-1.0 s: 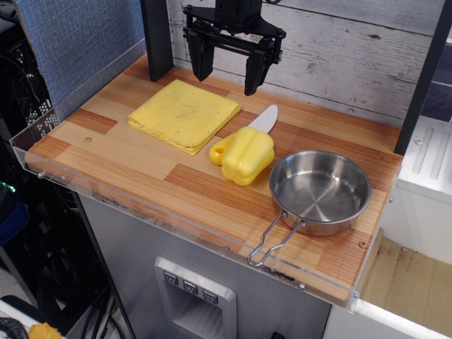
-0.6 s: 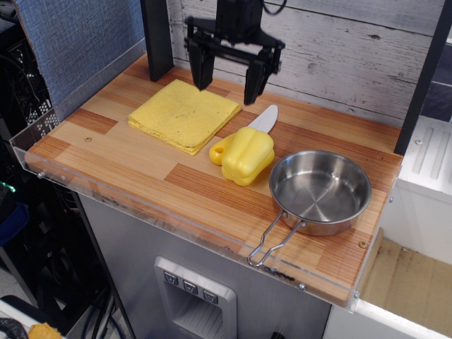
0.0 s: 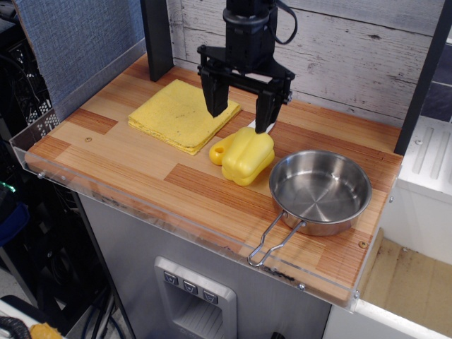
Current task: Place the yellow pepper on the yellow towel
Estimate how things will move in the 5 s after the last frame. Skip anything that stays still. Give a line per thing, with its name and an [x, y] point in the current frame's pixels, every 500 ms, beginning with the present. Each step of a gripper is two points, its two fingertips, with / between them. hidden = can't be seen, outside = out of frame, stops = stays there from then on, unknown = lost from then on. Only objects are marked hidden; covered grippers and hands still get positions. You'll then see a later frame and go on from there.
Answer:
yellow bell pepper: [248, 156] [248, 156] [248, 156] [251, 156] [254, 156] [223, 125] [178, 103] [170, 99] [167, 107] [169, 108] [172, 108]
black robot gripper: [215, 116]/[261, 133] [215, 126]/[260, 144] [225, 143]/[270, 162] [229, 145]/[272, 162] [233, 147]/[275, 163] [200, 117]/[242, 130] [157, 97]/[196, 107] [148, 93]/[187, 101] [145, 102]/[183, 109] [166, 83]/[209, 94] [188, 64]/[235, 80]

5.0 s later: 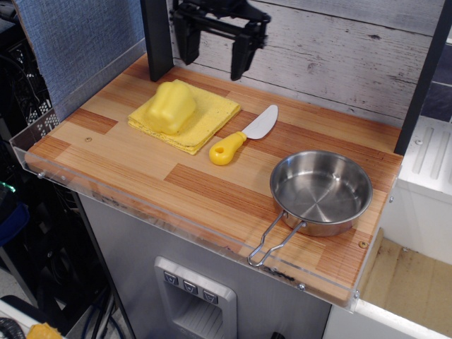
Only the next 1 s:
black robot gripper: [188, 64]/[235, 80] [207, 73]/[257, 90] [224, 85]/[275, 101]

